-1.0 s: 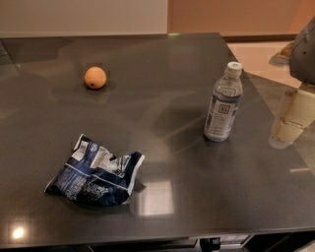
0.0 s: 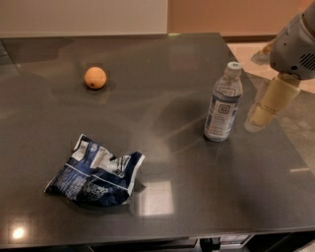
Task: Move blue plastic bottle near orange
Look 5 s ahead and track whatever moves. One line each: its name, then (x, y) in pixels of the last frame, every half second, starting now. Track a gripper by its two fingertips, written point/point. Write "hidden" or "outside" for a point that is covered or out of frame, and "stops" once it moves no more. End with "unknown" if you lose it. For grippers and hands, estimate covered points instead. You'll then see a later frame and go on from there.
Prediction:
clear plastic bottle with blue label: (224, 104) (223, 105) (222, 106) (219, 104) (213, 97) (192, 78) (171, 66) (150, 59) (131, 55) (123, 55) (115, 56)
robot gripper: (251, 127)/(254, 59) (238, 122)/(242, 68) (224, 116)/(230, 76) (213, 110)/(221, 80) (207, 102)/(215, 75) (188, 82)/(195, 57) (167, 70)/(174, 47) (145, 62)/(152, 41) (126, 57)/(132, 37) (116, 57)/(124, 37) (106, 57)/(115, 38)

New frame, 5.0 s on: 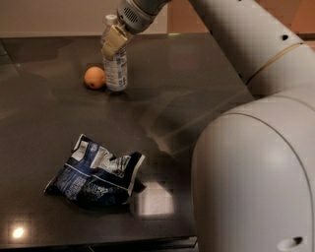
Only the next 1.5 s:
clear plastic bottle with blue label: (115, 56) (112, 61) (111, 65) (111, 65)
robot gripper: (106, 57)/(115, 38) (103, 62)/(113, 43) (101, 67)/(111, 48) (101, 67)/(112, 48)

